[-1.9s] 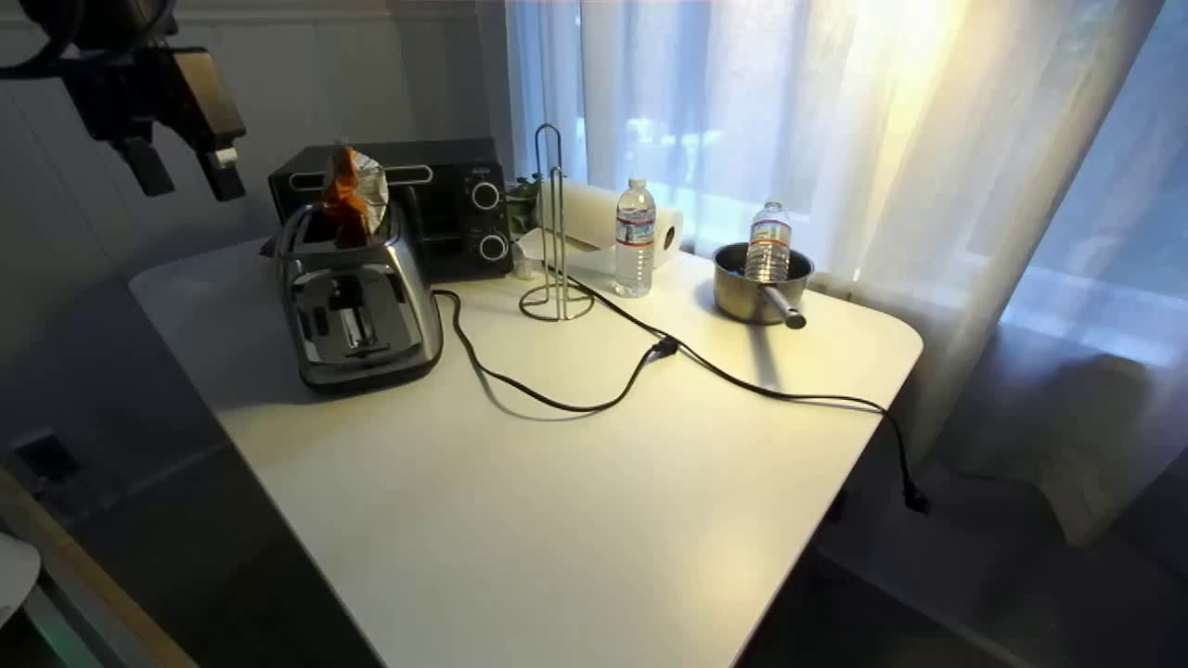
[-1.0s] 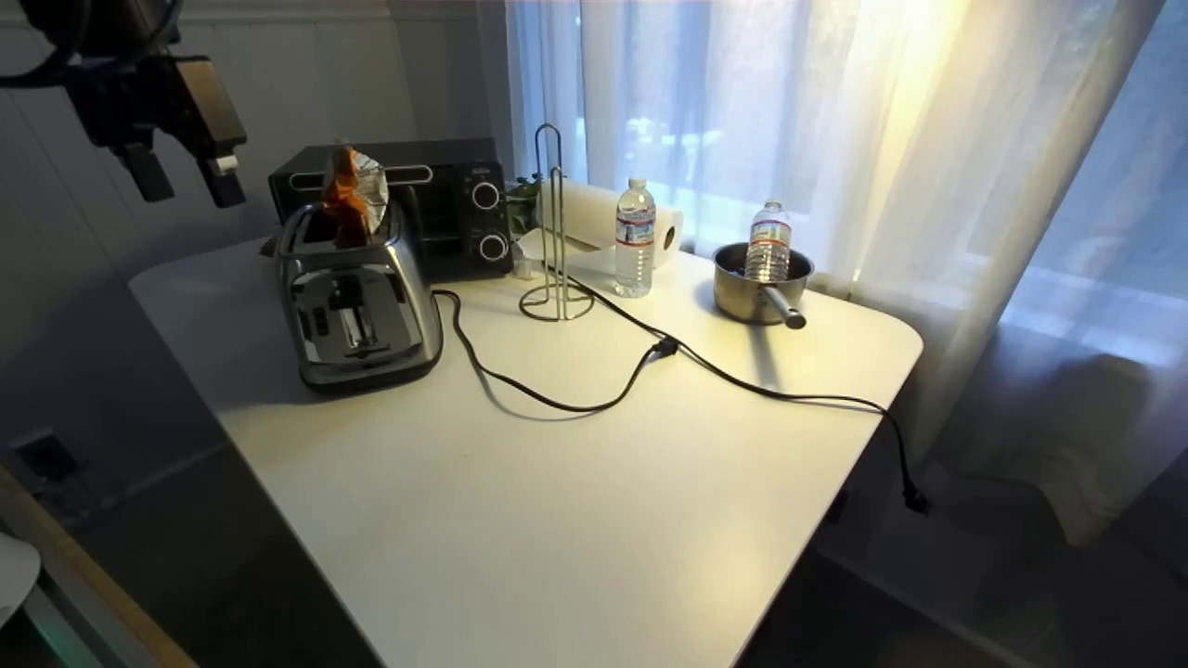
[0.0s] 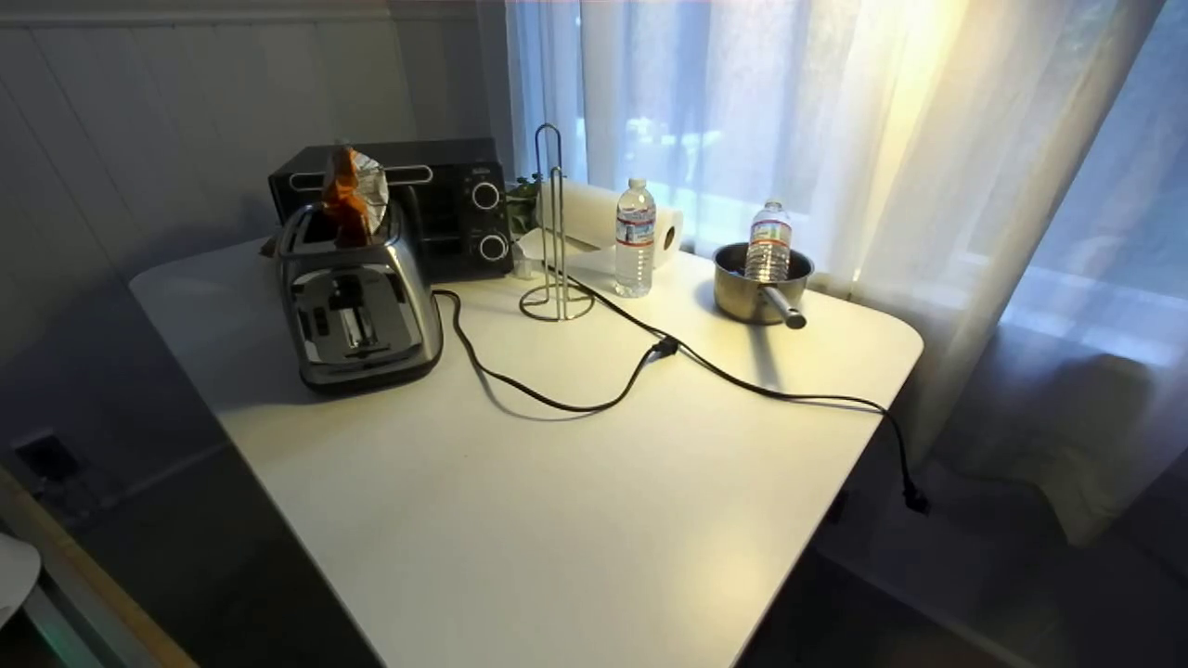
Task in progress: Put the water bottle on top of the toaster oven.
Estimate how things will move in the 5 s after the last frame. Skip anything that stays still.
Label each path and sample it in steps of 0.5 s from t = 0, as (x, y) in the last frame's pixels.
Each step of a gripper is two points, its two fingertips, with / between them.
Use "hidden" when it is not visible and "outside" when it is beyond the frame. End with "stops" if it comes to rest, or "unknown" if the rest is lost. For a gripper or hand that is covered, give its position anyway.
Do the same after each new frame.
gripper: outside outside outside (604, 78)/(554, 59) (601, 70)/(551, 51) (618, 84)/(576, 65) (634, 126)/(597, 114) (647, 158)/(610, 152) (646, 175)/(609, 169) (643, 182)/(619, 177) (646, 182)/(621, 176)

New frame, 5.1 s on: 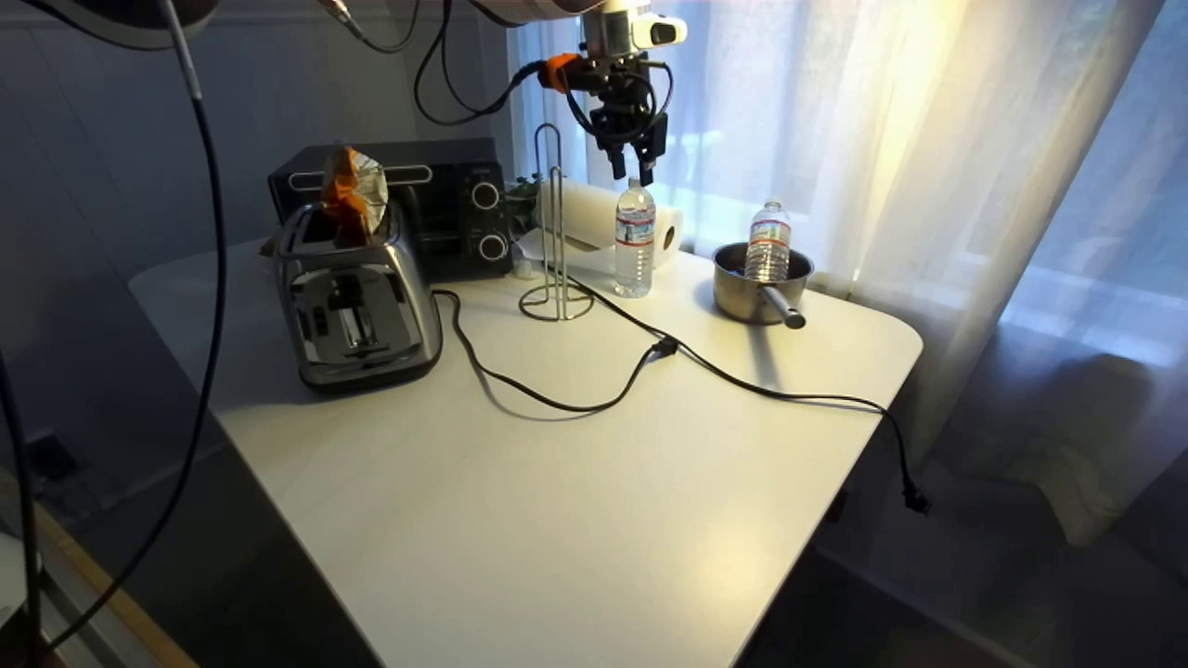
clear plastic water bottle: (635, 241) (635, 241) (639, 220) (627, 174) (606, 125) (574, 116) (554, 102) (541, 78) (457, 58) (355, 59) (300, 67)
gripper: (647, 184)/(622, 178) (644, 188)/(632, 185) (648, 174)/(635, 171) (647, 105)/(632, 103) (610, 66)/(593, 66) (565, 53)/(548, 56) (558, 56)/(541, 59) (535, 14)/(516, 19) outside outside outside/(246, 2)

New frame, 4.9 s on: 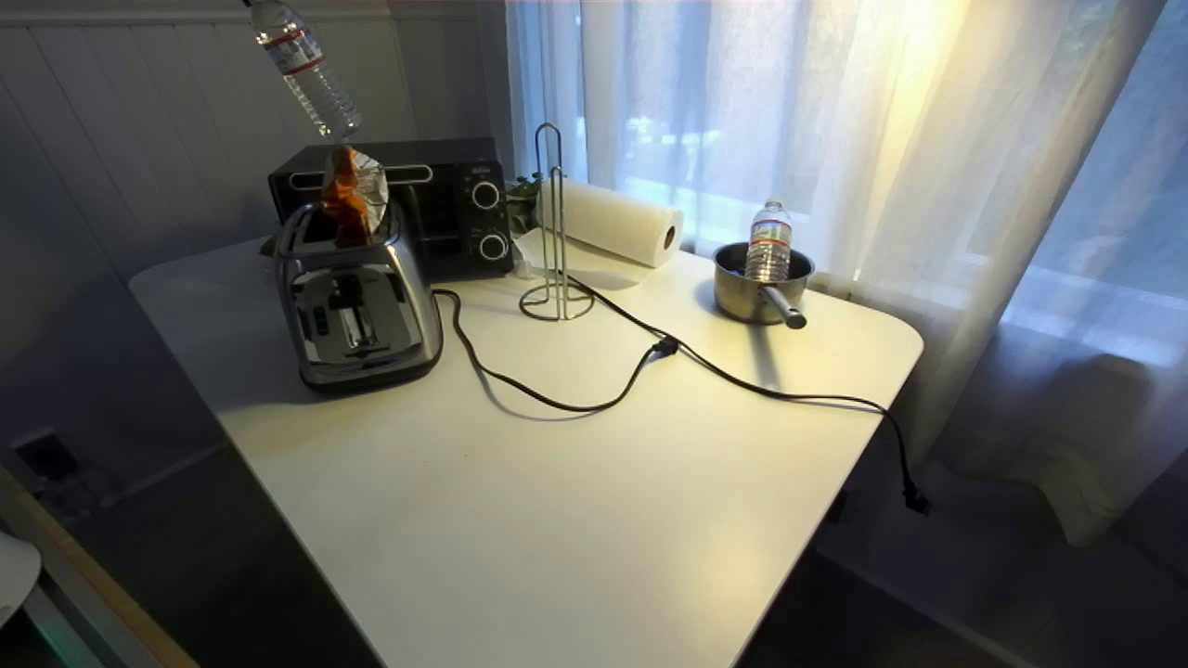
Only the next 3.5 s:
clear plastic water bottle: (303, 67) (287, 67) (275, 69) (288, 86) (299, 93) (309, 93) stops
gripper: outside/(251, 2) outside outside/(232, 3) (273, 19)/(252, 23) (287, 27)/(262, 31) outside outside outside

